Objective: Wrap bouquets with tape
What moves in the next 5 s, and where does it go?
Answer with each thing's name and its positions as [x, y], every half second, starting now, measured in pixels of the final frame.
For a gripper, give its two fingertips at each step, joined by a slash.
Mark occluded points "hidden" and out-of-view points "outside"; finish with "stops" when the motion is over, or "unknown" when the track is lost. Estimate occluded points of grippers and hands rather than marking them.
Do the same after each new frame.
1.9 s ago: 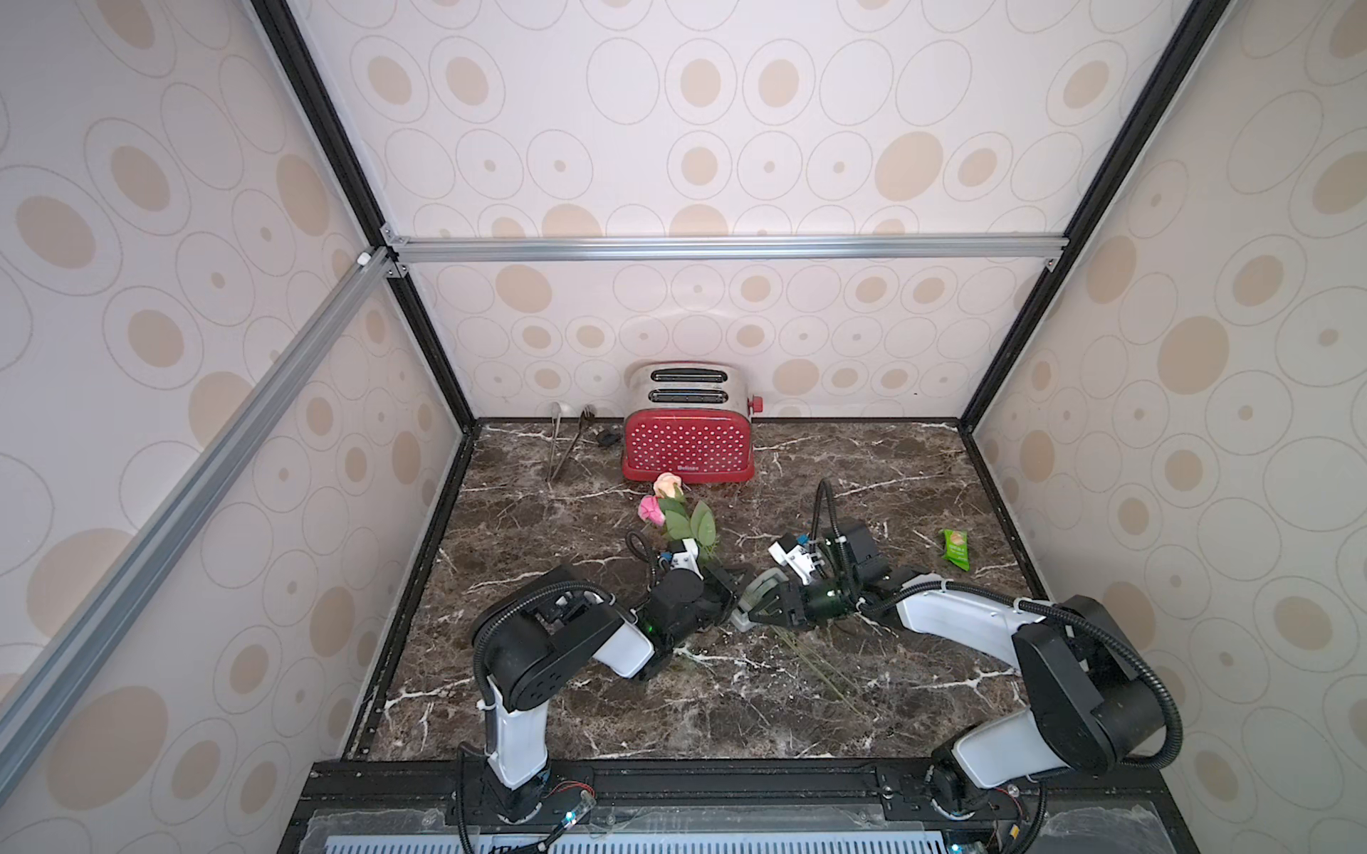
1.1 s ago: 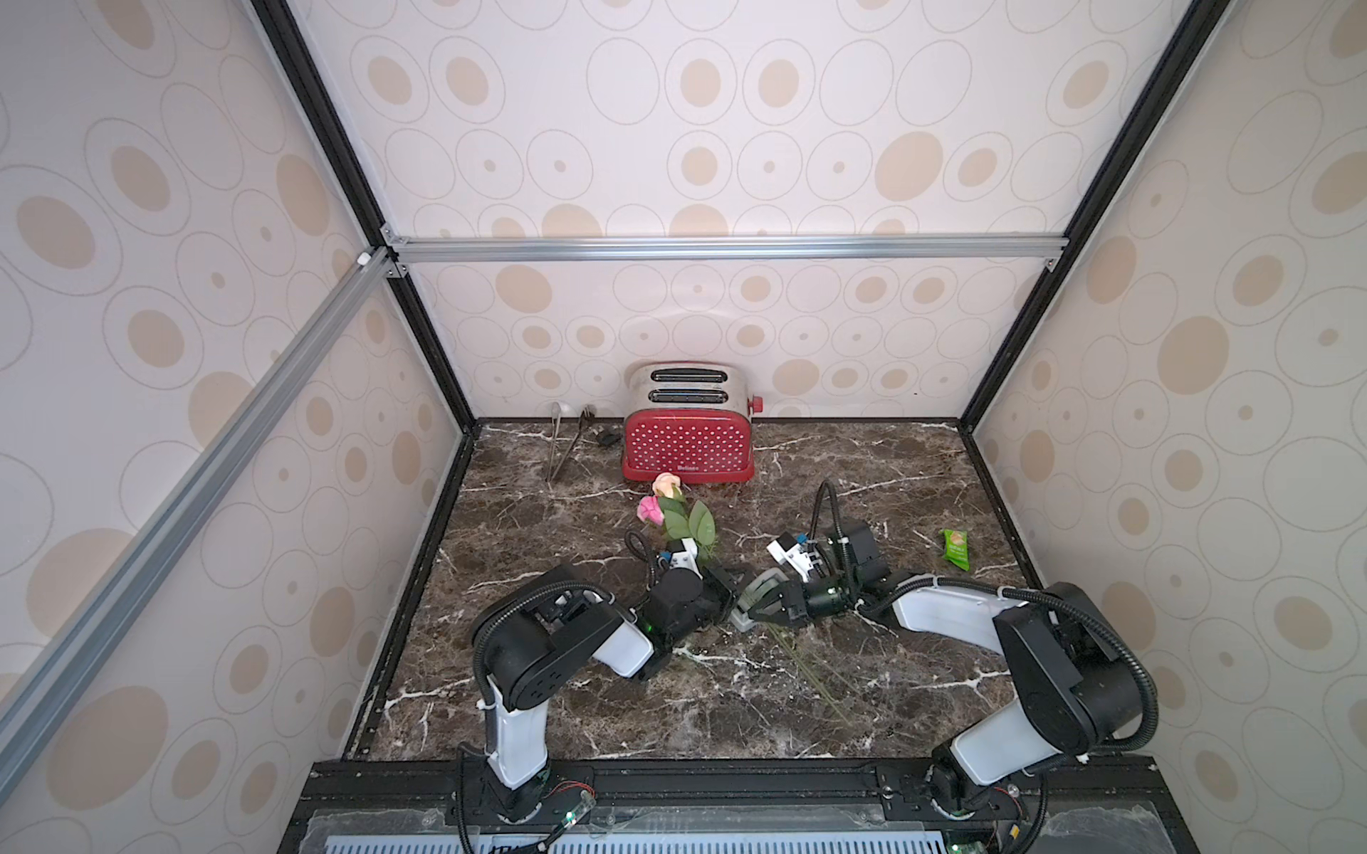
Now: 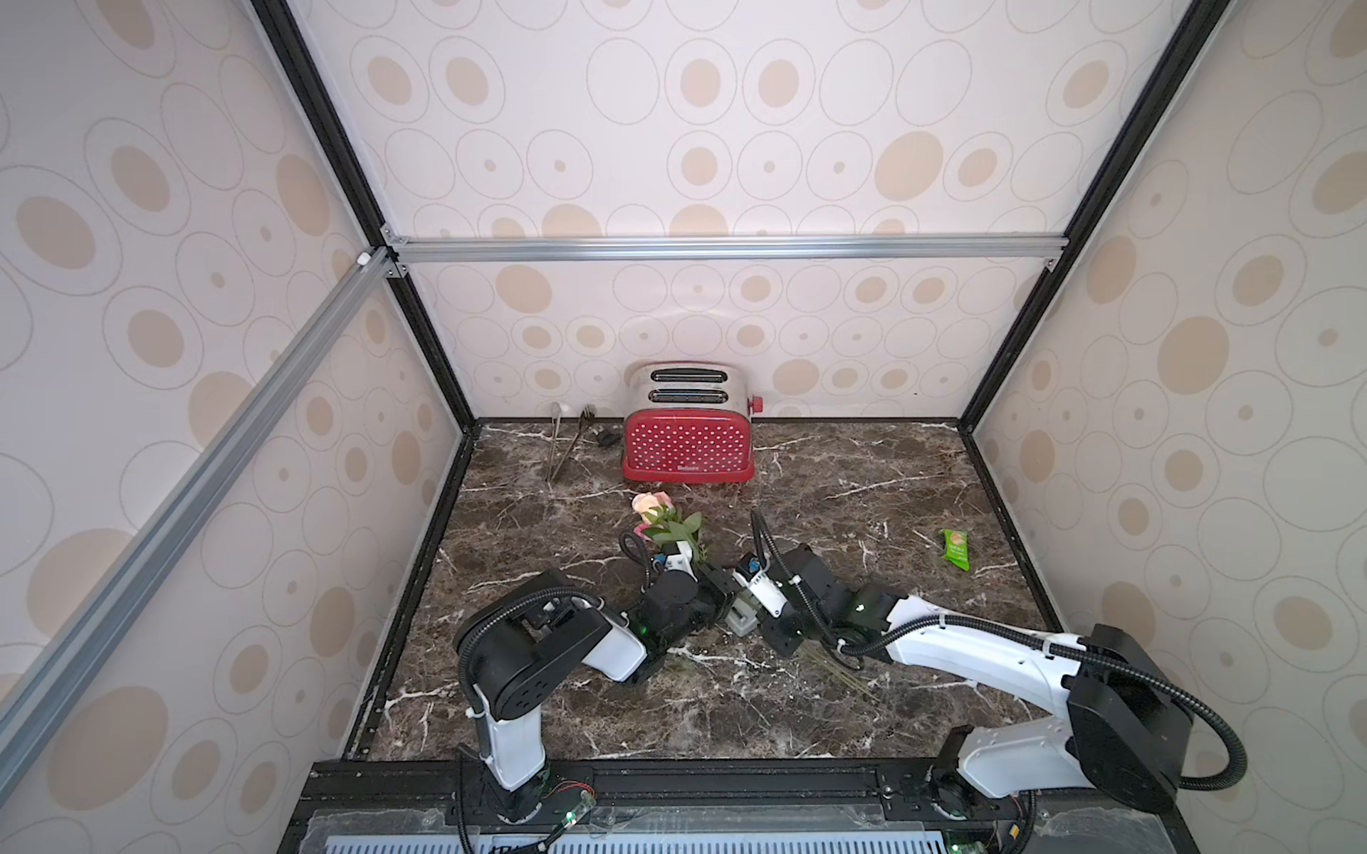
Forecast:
robot's right gripper: [758, 616]/[759, 615] [759, 607]/[760, 606] [752, 599]/[777, 583] [745, 611]/[760, 611] [745, 612]/[746, 613] [753, 616]/[753, 616] [752, 620]/[753, 619] [747, 620]/[759, 605] [748, 609]/[770, 600] [740, 614]/[749, 618] [741, 620]/[742, 621]

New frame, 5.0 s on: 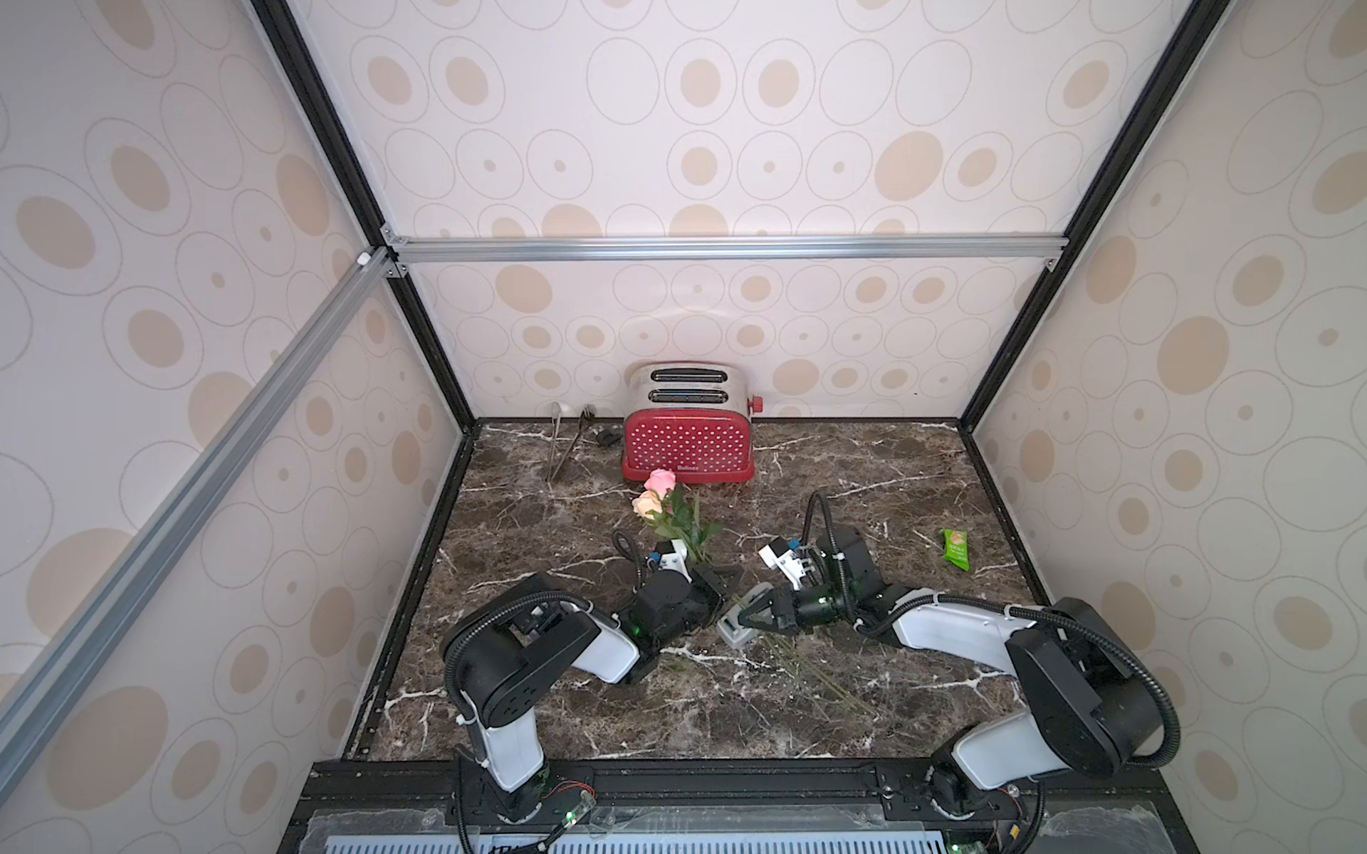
robot's right gripper: [741, 620]/[742, 621] [747, 628]/[748, 628] [756, 626]/[757, 625] [746, 630]/[757, 618] [748, 625]/[767, 619] [749, 633]/[756, 636] [748, 633]/[748, 633] [755, 635]/[755, 634] [752, 634]/[764, 617] [749, 633]/[769, 624] [742, 635]/[745, 637]

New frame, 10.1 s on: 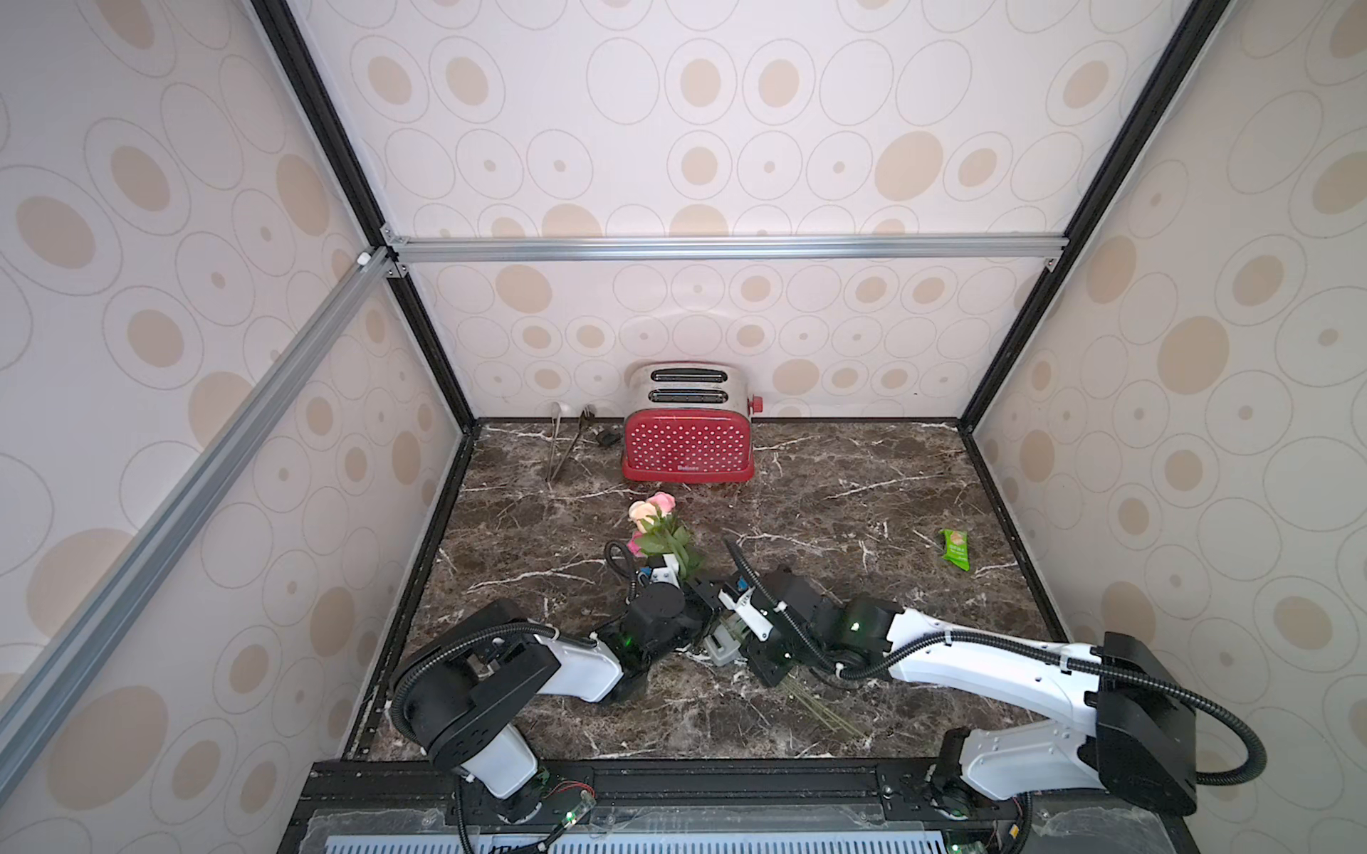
pink rose bouquet: [709, 596] [706, 594] [703, 592] [703, 594] [698, 601] [691, 604] [683, 606] [669, 604] [659, 602] [650, 612] [648, 623]
grey tape dispenser: [731, 636] [729, 636] [728, 636] [728, 636] [724, 638] [724, 638] [726, 638] [717, 630] [706, 618] stops
robot's left gripper: [734, 595]/[739, 582] [736, 593]/[736, 593] [735, 584]/[735, 584] [733, 587]/[735, 582] [725, 601]/[732, 586] [733, 597]/[734, 597] [718, 600]/[718, 599] [700, 592]/[700, 591] [692, 585]/[693, 584] [675, 600]/[675, 599] [674, 617]/[674, 616]
robot's right gripper: [741, 650]/[742, 649] [741, 648]/[757, 628] [735, 648]/[747, 645] [736, 658]/[737, 657] [745, 652]/[746, 650] [746, 644]/[748, 643] [742, 637]/[767, 620] [739, 655]/[759, 645] [731, 611]/[751, 603] [719, 607]/[750, 591] [688, 620]/[724, 591]

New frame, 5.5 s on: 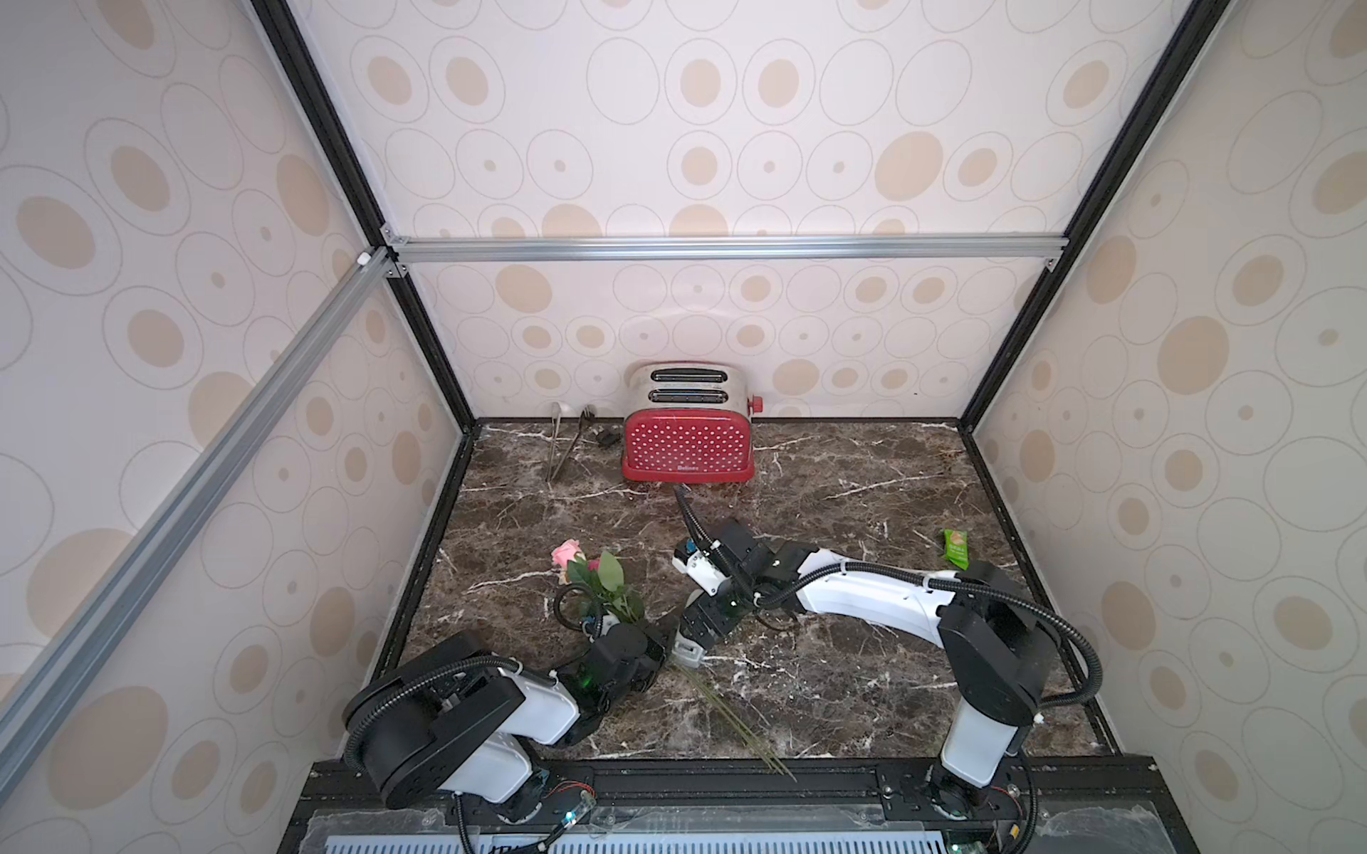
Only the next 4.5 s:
robot's right gripper: [682, 633]/[716, 598] [681, 650]/[712, 612] [700, 660]/[729, 622] [694, 665]/[724, 626] [682, 657]/[713, 621] [681, 658]/[713, 622] [680, 658]/[714, 623] [679, 657]/[713, 621] [680, 658]/[713, 621] [674, 628]/[711, 598]

